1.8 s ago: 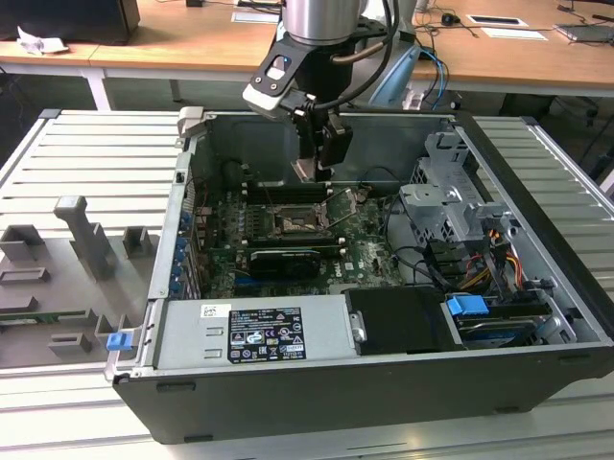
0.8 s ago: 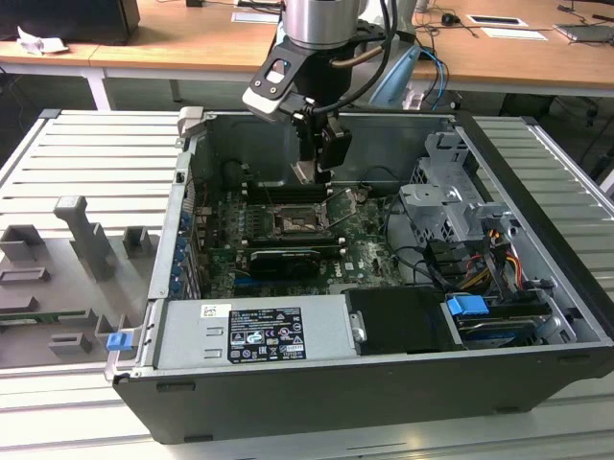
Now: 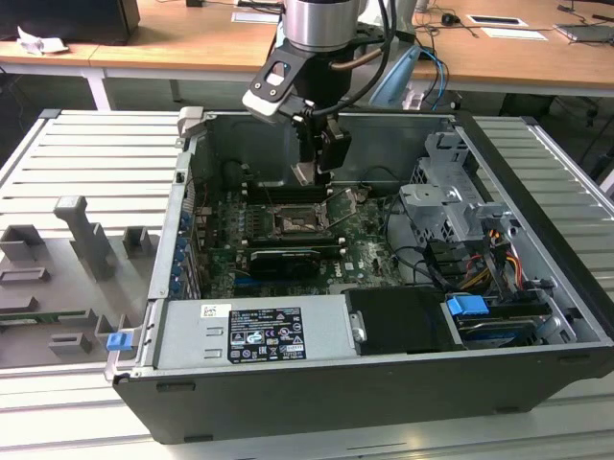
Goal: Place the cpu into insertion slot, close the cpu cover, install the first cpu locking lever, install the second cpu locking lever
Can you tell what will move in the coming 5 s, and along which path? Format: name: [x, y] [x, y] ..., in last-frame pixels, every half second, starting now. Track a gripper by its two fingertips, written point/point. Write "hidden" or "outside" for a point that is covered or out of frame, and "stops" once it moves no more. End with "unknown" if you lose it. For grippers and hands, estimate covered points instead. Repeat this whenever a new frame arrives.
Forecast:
silver square CPU: [310, 173] [310, 175] [309, 176] [309, 177] [309, 178] [309, 179] [308, 180] [308, 182] [308, 184] stops
gripper: [320, 188]/[308, 168] [320, 189]/[308, 169] [320, 191]/[308, 171] [319, 192]/[308, 172] [319, 193]/[308, 173] [319, 194]/[307, 174] [319, 195]/[307, 176] [319, 196]/[307, 176] [318, 198]/[307, 178] stops

